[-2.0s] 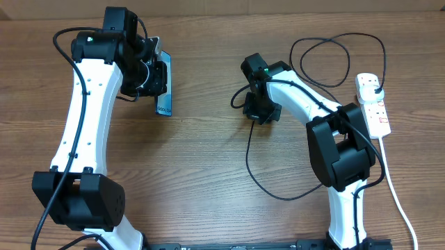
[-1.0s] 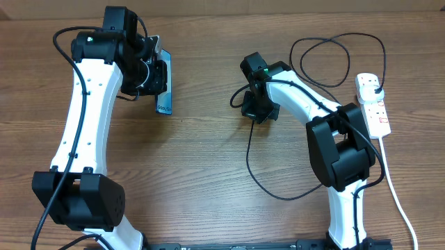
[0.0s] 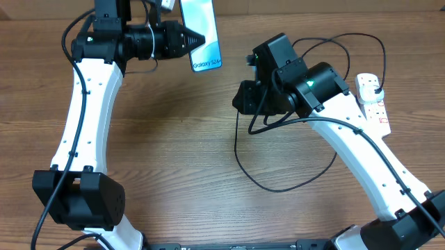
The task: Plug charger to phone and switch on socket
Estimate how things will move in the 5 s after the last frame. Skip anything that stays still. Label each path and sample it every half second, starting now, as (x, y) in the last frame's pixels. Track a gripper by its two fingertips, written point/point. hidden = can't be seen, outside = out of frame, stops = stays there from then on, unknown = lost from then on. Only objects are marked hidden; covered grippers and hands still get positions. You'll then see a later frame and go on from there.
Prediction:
blue-screen Galaxy smartphone: (200, 33) (168, 61) (167, 64) (167, 65) (167, 65) (167, 64) (167, 63) (172, 52) (187, 15) (165, 47) (155, 63)
robot's left gripper: (201, 40)/(202, 40) (169, 69)/(169, 68) (168, 71)/(168, 71) (168, 71)/(168, 71) (168, 71)/(168, 71) (168, 72)/(168, 71) (168, 72)/(168, 72) (179, 56)/(179, 56) (192, 7)/(192, 7) (164, 63)/(164, 62) (157, 71)/(158, 70)
robot's right gripper: (236, 103)/(249, 104) (231, 78)/(260, 81) (238, 92)/(257, 95) (233, 108)/(249, 110) (240, 109)/(246, 109) (240, 108)/(244, 108) (241, 107)/(242, 108) (234, 102)/(234, 102) (234, 77)/(234, 77) (237, 126)/(261, 123) (240, 171)/(254, 164)

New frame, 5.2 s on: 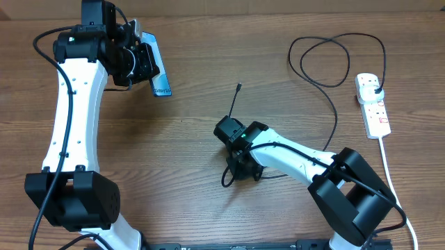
blue-screen Galaxy smartphone: (155, 64) (155, 64) (155, 64) (155, 65) (155, 65) (155, 65) (155, 65) (155, 66) (155, 67) (163, 60) (181, 47)
black charger cable: (309, 99) (315, 102) (321, 105) (324, 106) (324, 106) (324, 106) (324, 106) (324, 106) (324, 106) (322, 105) (318, 106)
robot's left gripper: (157, 71)/(158, 71) (157, 72)/(158, 72) (157, 71)/(158, 71) (157, 72)/(158, 72) (157, 72)/(158, 72) (157, 72)/(158, 72) (157, 72)/(158, 72) (157, 72)/(158, 72) (157, 73)/(158, 73) (163, 71)/(164, 70) (185, 45)/(185, 45)
robot's right gripper: (244, 173)/(251, 169) (282, 204)/(282, 204) (264, 189)/(293, 192) (284, 87)/(312, 103) (283, 103)/(305, 118) (286, 108)/(299, 118) (287, 112)/(294, 118) (287, 113)/(294, 119) (288, 114)/(291, 116) (271, 103)/(271, 103) (223, 108)/(223, 108)

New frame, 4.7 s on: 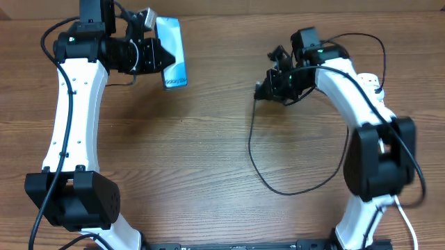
blue-screen Galaxy smartphone: (171, 53) (188, 42) (177, 53) (175, 54) (175, 55) (175, 55) (175, 56) (176, 49) (179, 37) (182, 26) (188, 22)
black charger cable: (320, 103) (316, 107) (316, 107) (316, 107) (316, 107) (316, 107) (316, 107) (315, 107) (313, 106) (311, 105) (308, 103)
robot's left gripper: (174, 57)/(175, 57) (190, 50)/(190, 50) (177, 60)/(178, 60) (177, 62)/(177, 62) (176, 62)/(176, 62) (175, 63)/(176, 63) (175, 63)/(176, 63) (175, 63)/(176, 63) (175, 63)/(176, 63) (184, 28)/(184, 28) (188, 21)/(188, 22)
robot's right gripper: (255, 96)/(255, 96) (222, 105)/(222, 105) (237, 106)/(261, 108) (243, 111)/(257, 113) (241, 110)/(249, 111) (240, 113)/(245, 114) (241, 112)/(246, 113) (244, 112)/(244, 112) (243, 114)/(243, 114) (225, 111)/(225, 111) (215, 97)/(215, 97)

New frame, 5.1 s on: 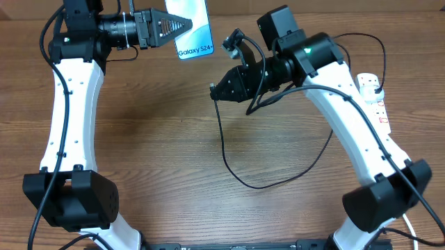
blue-screen Galaxy smartphone: (190, 22) (197, 28) (199, 28) (199, 26) (199, 26) (199, 25) (199, 24) (198, 23) (198, 23) (199, 20) (199, 19)
black charger cable: (307, 102) (302, 99) (300, 97) (300, 96) stops
robot's left gripper: (190, 24)/(190, 24) (197, 30)/(197, 30) (199, 30)/(198, 30) (198, 26)/(198, 26) (198, 26)/(198, 26) (198, 26)/(198, 26) (198, 25)/(198, 25) (198, 24)/(198, 24) (197, 23)/(197, 23) (197, 18)/(197, 18) (197, 18)/(197, 18)
robot's right gripper: (215, 96)/(215, 96) (211, 86)/(211, 86) (208, 77)/(208, 77) (206, 78)/(206, 78) (206, 77)/(206, 77) (206, 76)/(206, 76) (206, 75)/(206, 75) (205, 73)/(205, 73) (206, 70)/(206, 70) stops

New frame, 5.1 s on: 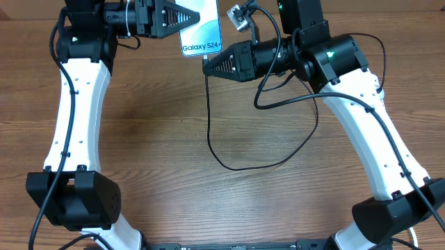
blue-screen Galaxy smartphone: (199, 19) (199, 19) (199, 19) (200, 19) (202, 18) (203, 19) (204, 21) (207, 54) (220, 99) (215, 101) (214, 103)
black charger cable: (298, 94) (298, 94) (298, 94) (298, 94) (299, 94) (299, 93) (299, 93) (299, 104) (300, 119) stops
robot's left gripper: (197, 18)/(197, 18) (197, 18)/(197, 18) (197, 18)/(197, 18) (199, 18)/(199, 18) (200, 17)/(200, 17) (200, 15)/(200, 15) (203, 20)/(203, 20) (205, 66)/(205, 66) (222, 103)/(222, 103) (215, 104)/(216, 104) (204, 112)/(216, 107)
robot's right gripper: (207, 70)/(207, 70) (205, 69)/(205, 69) (205, 69)/(205, 69) (205, 69)/(205, 69) (210, 65)/(210, 65) (209, 60)/(209, 60) (208, 64)/(218, 64) (225, 83)/(251, 89) (234, 89)/(266, 95) (234, 86)/(265, 93) (245, 89)/(278, 95)

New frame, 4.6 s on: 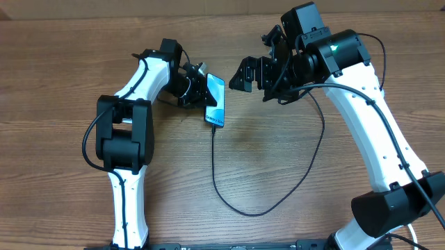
robot's left gripper: (215, 105)/(216, 104) (201, 113)/(218, 107) (165, 95)/(193, 87) (128, 58)/(167, 51) stops
robot's right gripper: (234, 86)/(265, 93) (250, 87)/(283, 94) (331, 70)/(366, 88) (406, 79)/(437, 104) (399, 96)/(426, 120) (385, 103)/(409, 126) (383, 103)/(405, 127) (379, 105)/(401, 128) (384, 103)/(405, 127) (385, 103)/(406, 127) (386, 105)/(409, 129)

